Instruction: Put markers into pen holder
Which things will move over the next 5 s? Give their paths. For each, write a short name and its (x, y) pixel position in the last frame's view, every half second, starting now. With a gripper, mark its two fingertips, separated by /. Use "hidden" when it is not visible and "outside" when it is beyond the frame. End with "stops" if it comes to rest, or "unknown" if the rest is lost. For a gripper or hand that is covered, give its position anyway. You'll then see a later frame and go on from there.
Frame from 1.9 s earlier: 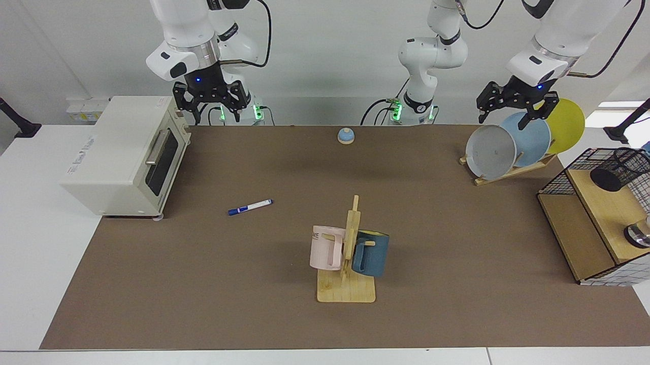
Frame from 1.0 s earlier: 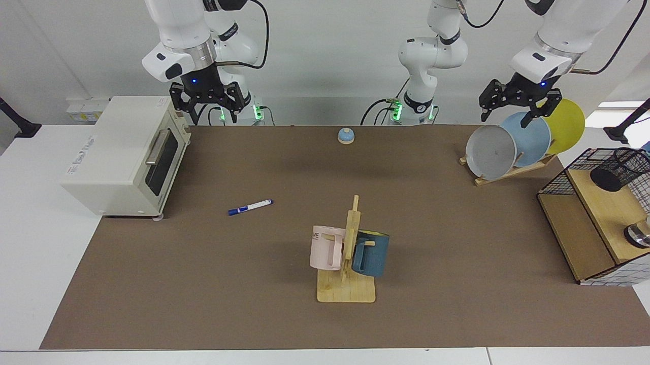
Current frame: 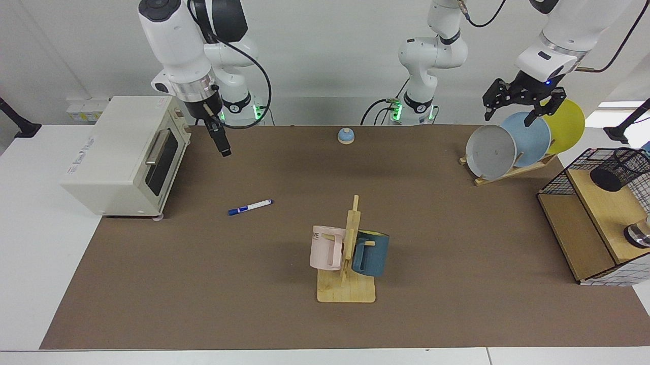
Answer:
blue and white marker: (250, 207) (250, 207) (250, 207) (250, 207) (250, 207) (249, 206) (248, 203) (249, 178) (272, 143) (319, 115) (351, 111)
robot's left gripper: (488, 119)/(525, 124) (488, 118)/(525, 123) (488, 117)/(525, 122) (488, 117)/(525, 122) (487, 117)/(524, 122) (487, 116)/(523, 121) (487, 116)/(523, 121) (486, 116)/(523, 121) (486, 115)/(522, 122) (487, 112)/(523, 126) (487, 106)/(508, 132)
robot's right gripper: (218, 132)/(227, 154) (229, 170)/(231, 195) (240, 187)/(242, 210) (245, 193)/(249, 215) (239, 196)/(244, 215) (241, 203)/(244, 214) (242, 207)/(243, 210) (240, 180)/(241, 183) (259, 146)/(261, 150) (312, 117)/(314, 120) (344, 111)/(345, 115)

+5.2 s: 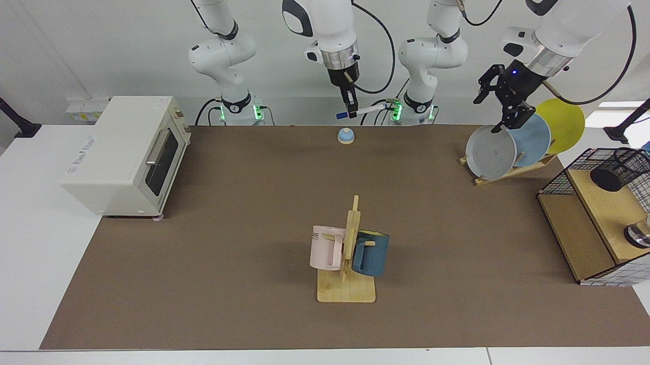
blue and white marker: (361, 112) (378, 116) (382, 123) (381, 123) (381, 125) (380, 127) (388, 129) (420, 130) (468, 131) (515, 121) (554, 112)
robot's left gripper: (477, 105)/(495, 131) (438, 104)/(450, 132) (398, 108)/(408, 131) (390, 118)/(395, 133) (389, 123)/(390, 127) (389, 123)/(391, 128) (396, 125)/(399, 130) (425, 123)/(428, 127) (477, 120)/(481, 123) (530, 106)/(536, 109) (567, 94)/(573, 96)
robot's right gripper: (352, 113)/(353, 117) (369, 118)/(370, 122) (373, 124)/(374, 128) (373, 124)/(374, 127) (372, 126)/(373, 129) (365, 128)/(366, 140) (310, 119)/(327, 137) (253, 118)/(284, 125) (212, 129)/(246, 129) (181, 134)/(218, 134) (186, 134)/(224, 133)

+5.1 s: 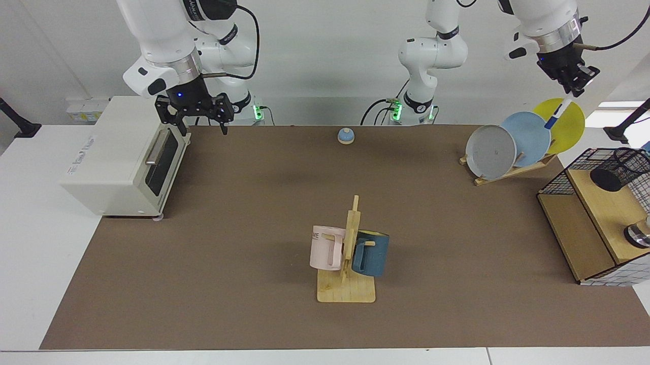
blue and white marker: (559, 111) (604, 105) (642, 106) hidden hidden hidden (639, 153) (631, 159) (624, 166) stops
robot's left gripper: (572, 92)/(579, 94) (623, 84)/(630, 86) outside outside outside outside outside outside outside (647, 152)/outside (645, 153)/(649, 158)

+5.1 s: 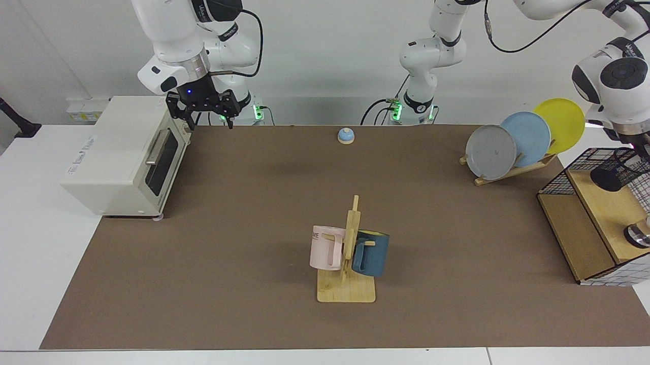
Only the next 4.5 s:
robot's left gripper: (645, 152)/(649, 160) outside outside (607, 125)/(628, 135) (529, 119)/(560, 129) (488, 113)/(524, 121) stops

